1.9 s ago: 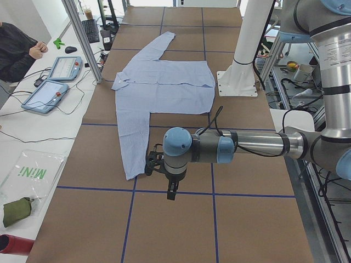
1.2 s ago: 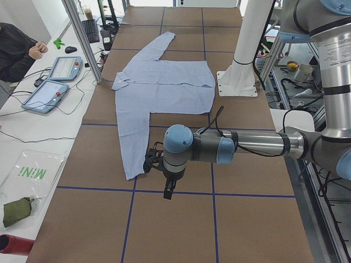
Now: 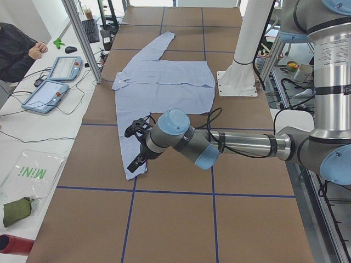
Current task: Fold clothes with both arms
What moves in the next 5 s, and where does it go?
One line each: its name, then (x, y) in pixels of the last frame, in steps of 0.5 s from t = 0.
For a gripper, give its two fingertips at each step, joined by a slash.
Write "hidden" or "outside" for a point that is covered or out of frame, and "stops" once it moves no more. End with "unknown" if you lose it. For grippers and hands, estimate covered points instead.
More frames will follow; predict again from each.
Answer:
robot's right gripper: (174, 2)/outside (171, 11)/(170, 7) (170, 21)/(170, 18) (172, 30)/(173, 27) (173, 35)/(175, 32) (173, 35)/(174, 33) (173, 35)/(174, 33) (173, 36)/(174, 34) (174, 36)/(174, 35) (173, 34)/(173, 34) (164, 31)/(164, 31)

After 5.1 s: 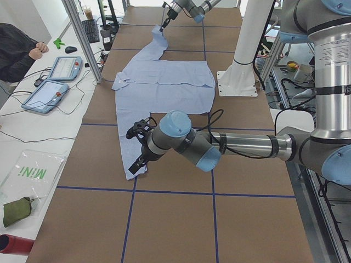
robot's left gripper: (133, 170)/(148, 156) (133, 170)/(148, 156) (133, 170)/(148, 156) (133, 171)/(148, 157) (133, 171)/(148, 157) (133, 172)/(148, 157) (133, 173)/(148, 158) (131, 177)/(147, 163) (137, 188)/(150, 173) (136, 187)/(145, 171) (136, 177)/(142, 162)
robot's right gripper: (161, 32)/(161, 32) (148, 42)/(148, 42) (146, 58)/(146, 58) (148, 71)/(148, 71) (148, 76)/(148, 76) (147, 79)/(147, 78) (147, 80)/(149, 73) (142, 66)/(145, 57) (147, 37)/(146, 30) (154, 19)/(151, 14) (157, 15)/(154, 10)

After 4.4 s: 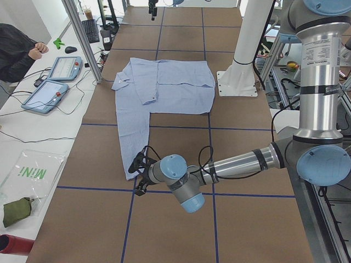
light blue shirt: (156, 96) (156, 96) (156, 96) (156, 96) (156, 96) (156, 96) (156, 95) (157, 94) (157, 93) (160, 90) (162, 88)
robot's left gripper: (137, 188)/(146, 171) (136, 179)/(142, 163) (139, 177)/(143, 164) (141, 176)/(144, 164) (138, 174)/(141, 163) (140, 172)/(141, 168) (144, 168)/(144, 167) (143, 149)/(143, 149) (134, 121)/(134, 121) (142, 93)/(142, 93) (149, 73)/(149, 73)
robot's right gripper: (153, 22)/(150, 16) (157, 15)/(154, 10) stops

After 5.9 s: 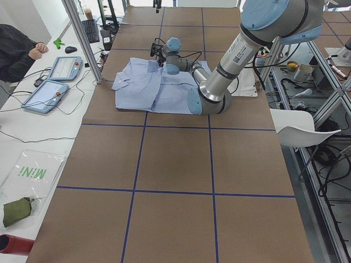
robot's left gripper: (158, 62)/(158, 62) (162, 63)/(163, 61) (164, 68)/(167, 58) (169, 73)/(175, 63) (177, 90)/(182, 79) (195, 107)/(197, 95) (205, 113)/(205, 102) (207, 114)/(206, 109) (206, 111)/(206, 111) (206, 109)/(206, 109) (206, 105)/(206, 105)
robot's right gripper: (157, 14)/(154, 9) (157, 14)/(154, 9) (158, 16)/(156, 11) (170, 28)/(169, 24) (188, 42)/(189, 37) (195, 47)/(196, 42) (196, 47)/(196, 42) (196, 47)/(196, 42) (196, 48)/(196, 42) (198, 51)/(199, 46) (200, 58)/(201, 54)

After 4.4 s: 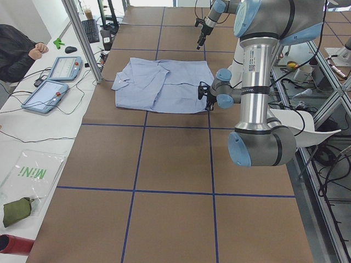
light blue shirt: (164, 86) (164, 86) (164, 86) (163, 85) (163, 85) (163, 85) (163, 85) (163, 85) (163, 85) (164, 84) (168, 77)
robot's left gripper: (206, 109)/(206, 109) (206, 106)/(206, 106) (206, 104)/(206, 104) (206, 104)/(206, 104) (206, 104)/(206, 104) (206, 104)/(206, 104) (206, 104)/(206, 104) (206, 103)/(206, 103) (206, 103)/(206, 103) (207, 99)/(207, 99) (215, 78)/(215, 78)
robot's right gripper: (198, 50)/(198, 45) (200, 56)/(201, 52) (201, 61)/(201, 58) (201, 62)/(201, 59) (203, 63)/(203, 60) (204, 63)/(204, 60) (205, 63)/(205, 61) (206, 64)/(206, 62) (206, 64)/(206, 62) (203, 59)/(203, 59) (204, 37)/(204, 37)

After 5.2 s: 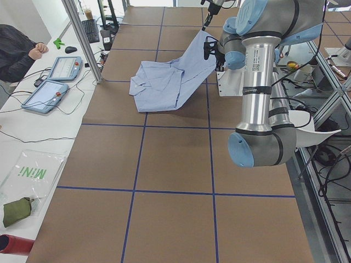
light blue shirt: (173, 78) (169, 81) (164, 84) (161, 84) (158, 84) (157, 84) (156, 83) (155, 84) (155, 86) stops
robot's left gripper: (216, 71)/(216, 71) (198, 74)/(198, 74) (168, 82)/(168, 82) (151, 80)/(151, 80) (139, 89)/(139, 89) (134, 99)/(134, 99) (132, 99)/(132, 99) (131, 101)/(131, 100) (134, 102)/(140, 95) (156, 109)/(161, 99) (169, 116)/(173, 105)
robot's right gripper: (203, 31)/(203, 31) (191, 32)/(191, 32) (171, 38)/(171, 38) (154, 38)/(154, 38) (145, 50)/(145, 49) (142, 53)/(142, 53) (141, 52)/(141, 52) (140, 53)/(141, 52) (141, 56)/(143, 51) (142, 55)/(145, 49) (142, 55)/(145, 49)

